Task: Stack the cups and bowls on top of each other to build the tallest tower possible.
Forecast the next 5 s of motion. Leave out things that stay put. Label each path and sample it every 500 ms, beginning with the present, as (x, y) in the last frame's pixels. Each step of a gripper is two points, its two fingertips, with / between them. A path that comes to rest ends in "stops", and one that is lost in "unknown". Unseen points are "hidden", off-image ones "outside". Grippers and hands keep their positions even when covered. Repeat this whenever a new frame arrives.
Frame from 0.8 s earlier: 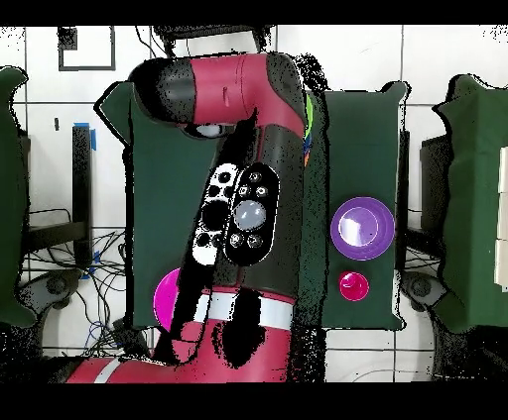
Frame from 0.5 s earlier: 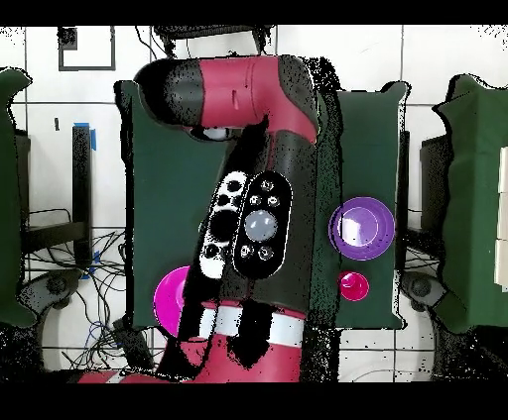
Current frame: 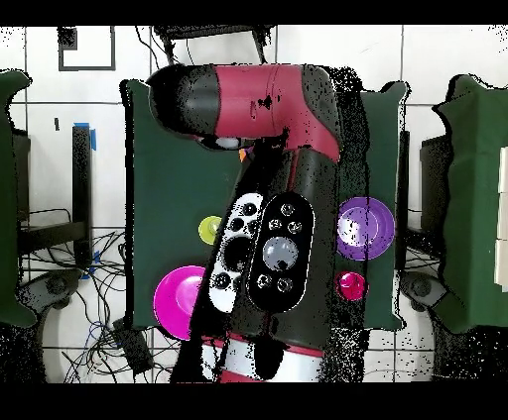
green bowl: hidden hidden hidden (310, 130) (304, 133) (300, 135) (304, 134) (304, 134) (301, 135) (297, 134) (296, 134)
gripper: (267, 114)/(267, 114) (271, 120)/(271, 120) (275, 118)/(275, 118) (276, 119)/(276, 119) (270, 124)/(270, 124) (265, 125)/(265, 125) (270, 123)/(270, 123) (272, 124)/(272, 124) (269, 127)/(269, 127) (263, 125)/(263, 125) (262, 125)/(262, 125)

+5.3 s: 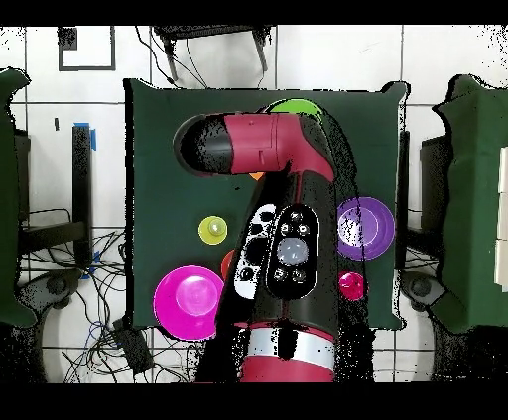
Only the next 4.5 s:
gripper: (262, 125)/(262, 125) (266, 127)/(266, 127) (269, 128)/(269, 128) (272, 128)/(272, 128) (267, 138)/(267, 138) (264, 142)/(264, 142) (263, 137)/(263, 137) (261, 134)/(265, 135) (253, 133)/(270, 135) (252, 133)/(269, 134)

